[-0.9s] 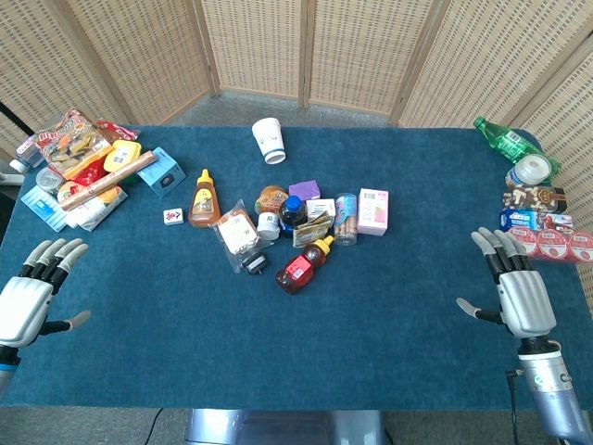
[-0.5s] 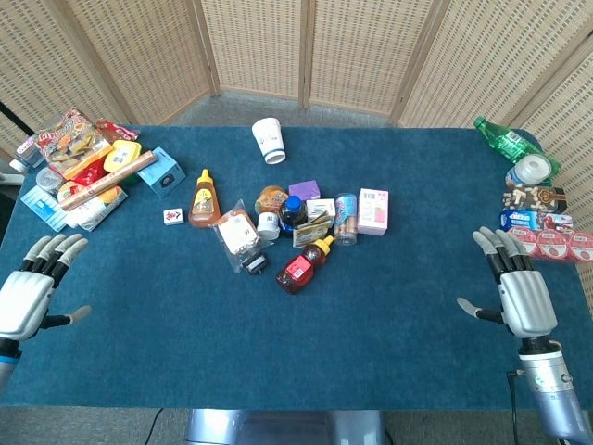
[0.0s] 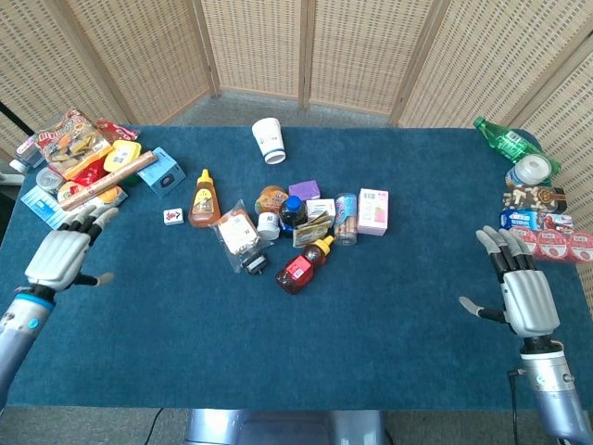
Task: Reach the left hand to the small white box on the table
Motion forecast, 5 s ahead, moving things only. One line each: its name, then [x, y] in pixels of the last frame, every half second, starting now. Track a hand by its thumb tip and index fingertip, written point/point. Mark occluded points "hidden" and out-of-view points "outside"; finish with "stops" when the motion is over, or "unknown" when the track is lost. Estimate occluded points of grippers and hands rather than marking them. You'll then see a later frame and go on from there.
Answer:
small white box: [173, 217] [173, 217] [173, 217] [173, 217] [173, 217] [173, 217] [173, 218] [170, 227] [165, 233] [161, 236] [160, 238]
left hand: [113, 275]/[118, 210] [138, 261]/[146, 199] [155, 250]/[163, 192] [159, 247]/[166, 191] [169, 246]/[177, 195] [170, 248]/[179, 200] [171, 249]/[178, 208] [171, 250]/[175, 218] [164, 251]/[168, 222] [157, 253]/[162, 224] [160, 249]/[164, 228]

